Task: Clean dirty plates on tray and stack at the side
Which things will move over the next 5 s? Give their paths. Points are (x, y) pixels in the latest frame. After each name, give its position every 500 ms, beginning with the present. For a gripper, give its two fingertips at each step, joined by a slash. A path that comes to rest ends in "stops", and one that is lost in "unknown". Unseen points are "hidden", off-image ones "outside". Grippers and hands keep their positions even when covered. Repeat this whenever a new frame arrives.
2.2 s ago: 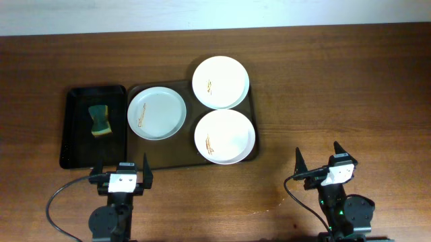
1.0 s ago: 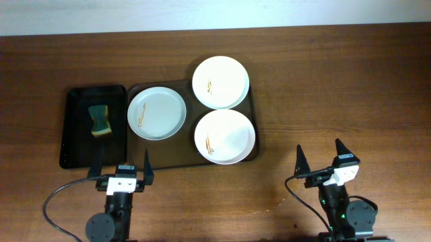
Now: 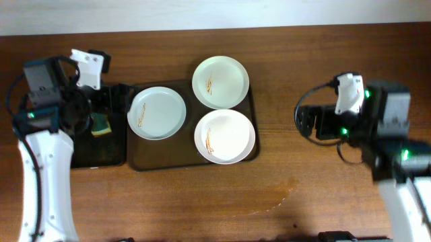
green and yellow sponge: (100, 120) (100, 120) (100, 120) (99, 121) (97, 122) (109, 116) (140, 102) (156, 109) (165, 119) (166, 116) (162, 112)
pale blue plate: (157, 113) (157, 113) (157, 113) (160, 115) (165, 118) stops
robot's left gripper: (104, 85)/(137, 90) (89, 88)/(123, 84) (59, 95)/(92, 83) (67, 103)/(98, 93) (87, 116)/(106, 109) (95, 124)/(105, 121) (130, 97)/(130, 97) (159, 115)/(159, 115) (159, 100)/(159, 100) (176, 110)/(176, 110) (154, 126)/(154, 126)
robot's right gripper: (296, 111)/(330, 108) (222, 84)/(245, 84) (180, 101)/(195, 101) (179, 119)/(180, 119) (194, 116)/(194, 116) (194, 116)/(194, 116) (195, 114)/(195, 114) (197, 112)/(197, 112) (196, 111)/(197, 111) (196, 112)/(196, 112) (193, 114)/(193, 114)

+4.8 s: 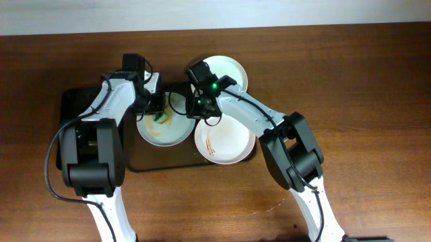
green and yellow sponge: (162, 110) (162, 114) (129, 103) (109, 93) (107, 86) stops
pale blue plate: (166, 119) (169, 112) (162, 118) (163, 108) (178, 84) (204, 94) (299, 91) (302, 110) stops
pinkish white plate: (225, 136) (225, 136) (225, 136) (225, 136) (225, 136) (225, 136) (225, 136) (225, 136) (223, 136) (216, 136) (211, 136)
robot's left gripper: (160, 113)/(160, 113) (165, 116)/(165, 116) (143, 90)/(143, 90) (110, 89)/(111, 89) (109, 83)/(110, 82) stops
robot's right gripper: (194, 113)/(194, 113) (196, 112)/(196, 112) (187, 112)/(194, 112) (196, 101)/(196, 101) (190, 77)/(190, 77) (213, 85)/(213, 85) (335, 102)/(335, 102) (286, 97)/(304, 102) (248, 131)/(259, 131) (235, 139)/(235, 139) (231, 132)/(244, 130)

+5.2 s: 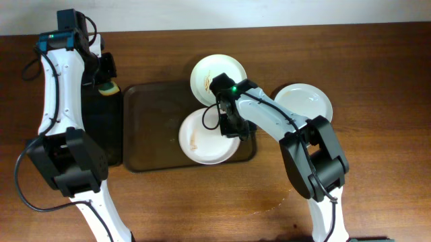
green and yellow sponge: (108, 83) (126, 91) (154, 119) (166, 125) (167, 126) (165, 129) (163, 131) (148, 94) (130, 87) (126, 86) (126, 84)
pinkish white plate: (209, 136) (170, 136) (174, 129) (174, 122) (174, 121) (175, 124) (176, 127) (176, 125) (175, 132) (189, 109) (210, 86)
robot's left gripper: (109, 80)/(109, 80) (127, 90)/(127, 90) (156, 121)/(156, 121) (177, 138)/(177, 138) (155, 125)/(155, 125) (182, 125)/(182, 125) (156, 133)/(156, 133) (163, 105)/(163, 105) (129, 86)/(129, 86) (128, 81)/(128, 81) (128, 81)/(128, 81)
robot's right gripper: (234, 135)/(238, 135) (195, 129)/(203, 128) (202, 127)/(202, 127) (202, 125)/(203, 125) (200, 125)/(200, 125) (202, 125)/(202, 125) (201, 125)/(201, 125) (204, 126)/(204, 126) (200, 130)/(200, 130) (231, 98)/(232, 98) (232, 82)/(232, 82)

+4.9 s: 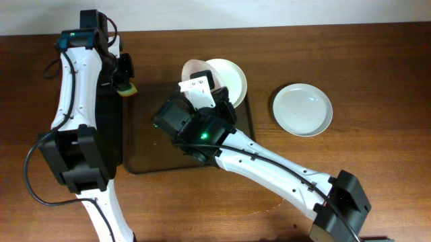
green and yellow sponge: (126, 84) (126, 84) (126, 83) (126, 83) (126, 83) (134, 87) (151, 96) (172, 106) (185, 112) (185, 114) (187, 118)
pinkish white plate: (203, 84) (238, 91) (273, 99) (300, 105) stops
greenish white plate: (218, 85) (218, 85) (218, 85) (215, 88) (201, 102) (189, 112) (186, 114) (187, 109) stops
robot's left gripper: (128, 81)/(128, 81) (128, 81)/(128, 81) (128, 80)/(128, 80) (128, 80)/(128, 80) (127, 79)/(127, 79) (131, 82)/(131, 82) (159, 95)/(159, 95) (176, 115)/(176, 115) (171, 107)/(171, 107) (180, 98)/(180, 98) (189, 122)/(189, 122)
robot's right gripper: (226, 89)/(227, 89) (227, 85)/(227, 85) (349, 91)/(349, 91) (287, 80)/(297, 84) (223, 114)/(233, 115) (206, 104)/(219, 104) (207, 111)/(207, 111) (213, 110)/(213, 110) stops

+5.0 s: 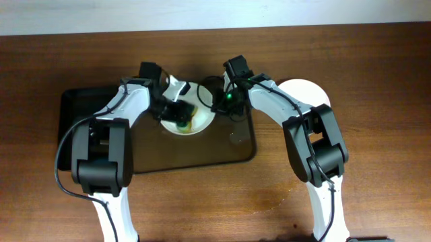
green and yellow sponge: (187, 118) (176, 103) (164, 88) (148, 70) (148, 69) (141, 74) (103, 103) (94, 117) (103, 121) stops
greenish white plate: (187, 108) (187, 108) (187, 108) (204, 101) (212, 81) (253, 88) (298, 98) (302, 102) stops
robot's left gripper: (189, 122)/(189, 122) (169, 114)/(169, 114) (183, 105)/(183, 105) (149, 70)/(149, 70) (148, 68)/(148, 68) (147, 70)/(147, 70) (99, 99)/(99, 99) (87, 118)/(94, 116) (88, 78)/(122, 67) (96, 72)/(131, 62) (96, 72)/(131, 62)
robot's right gripper: (213, 111)/(213, 111) (213, 111)/(213, 111) (214, 113)/(214, 113) (233, 95)/(233, 95) (231, 85)/(231, 85) (302, 82)/(302, 82) (323, 110)/(324, 110) (323, 113)/(334, 120) (331, 81)/(367, 96) (367, 139)/(415, 151) (322, 135)/(356, 138)

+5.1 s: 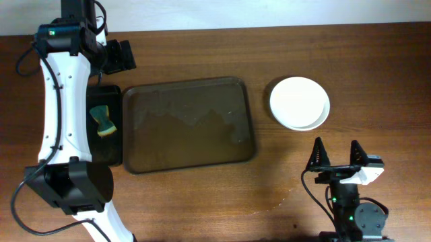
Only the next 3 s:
robot's left gripper: (96, 72)/(131, 62) (96, 72)/(131, 62) (83, 54)/(121, 44) (92, 140)/(132, 136) (105, 153)/(143, 155) stops
robot's right gripper: (319, 138)/(352, 140) (313, 143)/(344, 147) stops

